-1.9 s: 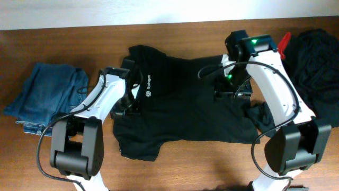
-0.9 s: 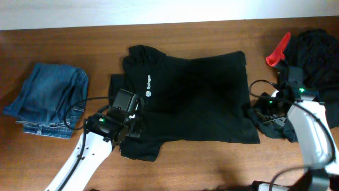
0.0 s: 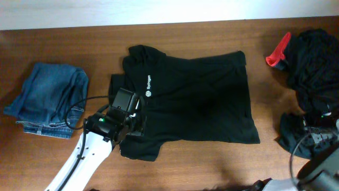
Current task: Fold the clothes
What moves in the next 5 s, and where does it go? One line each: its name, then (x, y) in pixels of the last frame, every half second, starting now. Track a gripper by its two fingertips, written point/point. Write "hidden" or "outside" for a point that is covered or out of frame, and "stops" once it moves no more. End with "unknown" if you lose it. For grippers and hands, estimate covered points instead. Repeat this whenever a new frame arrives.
black T-shirt with white logo: (182, 102) (182, 102) (182, 102) (181, 103) (178, 109) (176, 114) (176, 114) (176, 114) (176, 114) (177, 114) (182, 115)
robot's left gripper: (123, 119)/(142, 122) (126, 127)/(140, 128) (136, 139)/(141, 139) (140, 148)/(141, 148) (144, 162)/(144, 162) (130, 161)/(130, 161) (125, 145)/(127, 145) (124, 149)/(126, 149) (127, 145)/(128, 144) stops
robot's right gripper: (298, 128)/(299, 130) (252, 109)/(263, 118) (230, 125)/(241, 131) (237, 126)/(246, 132) (247, 125)/(257, 132) (254, 125)/(263, 131) (236, 118)/(245, 123) (233, 133)/(233, 133) (233, 132)/(233, 133) (244, 134)/(244, 134) (249, 133)/(250, 135)

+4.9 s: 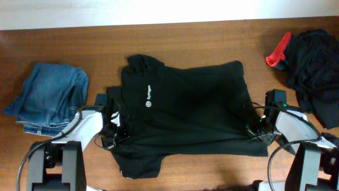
black T-shirt with white logo: (182, 115) (182, 116) (182, 116) (182, 116) (183, 114) (184, 112) (177, 113) stops
robot's left gripper: (126, 143)/(126, 143) (120, 115)/(120, 115) (136, 99)/(138, 99) (142, 102)/(142, 102) (140, 104)/(140, 104) (136, 106)/(136, 106) (127, 81)/(129, 81) (135, 70)/(137, 70) (140, 76)/(140, 76) (125, 70)/(125, 70) (118, 59)/(118, 59)
robot's right gripper: (251, 136)/(252, 136) (246, 100)/(252, 103) (229, 75)/(235, 78) (232, 79)/(233, 79) (238, 70)/(238, 70) (247, 69)/(249, 70) (238, 60)/(249, 63) (190, 102)/(200, 100) (184, 128)/(184, 128) (193, 143)/(193, 143) (192, 141)/(193, 141)

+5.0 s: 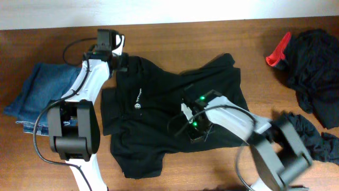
robot's left gripper: (118, 59)/(118, 59) (130, 75)/(130, 75) (131, 73)/(131, 73) (131, 70)/(131, 70) (120, 65)/(123, 66) (139, 42)/(141, 43) (185, 68)/(185, 68) (185, 67)/(185, 67) (181, 60)/(181, 60) (171, 51)/(174, 52) (167, 50)/(172, 53)
robot's right gripper: (192, 141)/(193, 141) (179, 128)/(179, 128) (179, 142)/(179, 142) (186, 154)/(186, 154) (183, 160)/(183, 160) (207, 115)/(207, 115) (222, 125)/(222, 125) (219, 136)/(219, 136) (214, 148)/(214, 148) (214, 147)/(217, 148) (220, 98)/(221, 98)

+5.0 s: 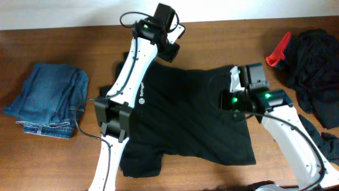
black T-shirt with white logo: (177, 114) (177, 114) (179, 111) (184, 106) (186, 104) stops
robot's left gripper: (167, 50)/(172, 53) (153, 36)/(164, 42) (148, 33)/(159, 39) (144, 31)/(157, 38) (103, 22)/(125, 29) (53, 51)/(101, 59) (104, 93)/(133, 97) (114, 123)/(141, 125) (124, 162)/(145, 160) (130, 167)/(149, 164) (136, 161)/(147, 159)
robot's right gripper: (220, 98)/(221, 98) (222, 94)/(222, 94) (222, 76)/(222, 76) (234, 64)/(235, 64) (233, 53)/(245, 55) (251, 66)/(273, 69) (250, 97)/(273, 103) (234, 127)/(253, 134) (230, 134)/(248, 142) stops

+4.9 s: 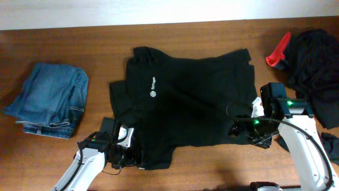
robot's left gripper: (133, 161)/(150, 157) (142, 168)/(142, 168) (138, 152)/(138, 152) (137, 152)/(137, 152) (137, 152)/(137, 152) (137, 153)/(137, 153) (134, 154)/(134, 154) (134, 140)/(135, 140) (136, 127)/(136, 127) (134, 121)/(135, 121) (125, 121)/(131, 120)
robot's right gripper: (229, 134)/(248, 142) (230, 134)/(248, 141) (232, 131)/(255, 143) (239, 137)/(252, 151) (242, 141)/(244, 143) (242, 151)/(242, 151) (246, 154)/(246, 154) (248, 142)/(248, 142) (248, 125)/(249, 125) (241, 114)/(244, 116) (239, 120)/(248, 126)

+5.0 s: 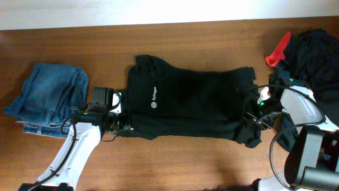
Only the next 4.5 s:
robot's left gripper: (125, 121)/(131, 120) (125, 121)/(131, 120) (125, 121)/(131, 120) (125, 121)/(131, 120) (121, 122)/(134, 119) (116, 113)/(132, 109) (127, 89)/(138, 89) (128, 53)/(143, 54) (129, 62)/(144, 63) (129, 59)/(143, 61)
robot's right gripper: (239, 121)/(248, 127) (239, 128)/(254, 133) (250, 134)/(251, 135) (258, 112)/(264, 114) (251, 117)/(261, 119) (242, 115)/(256, 120) (229, 102)/(242, 107) (234, 67)/(250, 74) (243, 63)/(258, 70) (242, 67)/(255, 73)

